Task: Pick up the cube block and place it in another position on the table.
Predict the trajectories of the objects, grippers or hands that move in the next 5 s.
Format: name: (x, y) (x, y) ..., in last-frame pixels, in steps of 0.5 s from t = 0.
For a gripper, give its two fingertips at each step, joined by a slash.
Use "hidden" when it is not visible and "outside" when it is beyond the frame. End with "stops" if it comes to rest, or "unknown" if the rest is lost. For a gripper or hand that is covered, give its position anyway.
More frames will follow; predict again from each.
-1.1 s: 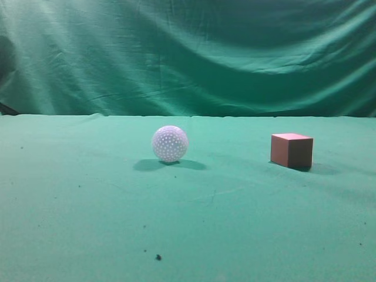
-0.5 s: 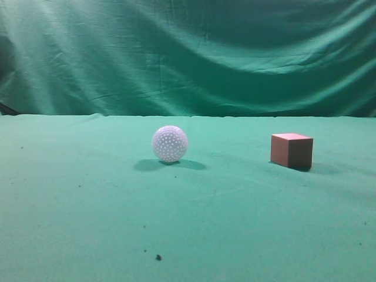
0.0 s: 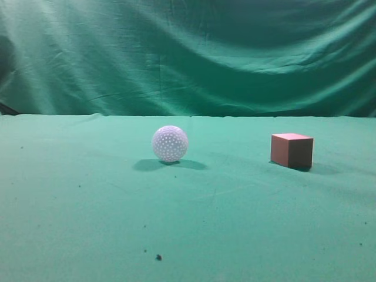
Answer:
pink cube block: (292, 150) (292, 150) (292, 150) (292, 150) (289, 147) (290, 136) (304, 98) (305, 128) stops
black robot gripper: outside outside outside (320, 71)/(337, 73) (298, 111)/(322, 112) (283, 137)/(311, 136) (296, 99)/(321, 98) (294, 129)/(324, 128) outside outside outside

